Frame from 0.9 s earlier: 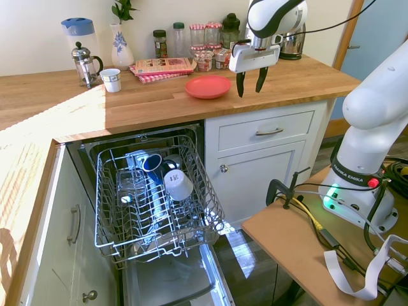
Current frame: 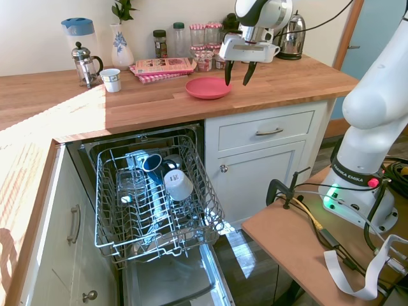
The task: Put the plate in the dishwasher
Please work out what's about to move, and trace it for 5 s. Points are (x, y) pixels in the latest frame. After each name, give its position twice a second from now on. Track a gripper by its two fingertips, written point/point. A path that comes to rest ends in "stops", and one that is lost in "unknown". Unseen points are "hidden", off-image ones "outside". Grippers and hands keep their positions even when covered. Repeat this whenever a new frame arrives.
red plate: (208, 87) (208, 87) (207, 88) (207, 88) (204, 89) (200, 89) (192, 85) (170, 58) (163, 126) (156, 185) (152, 206)
robot gripper: (228, 85)/(245, 85) (222, 85)/(239, 84) (217, 84)/(234, 84) (212, 84)/(228, 84) (215, 86)/(224, 85) (216, 88)/(221, 86) (210, 81)/(212, 81) (188, 45)/(189, 44) (161, 130)/(162, 130) (139, 200)/(139, 202) (135, 215)/(134, 217)

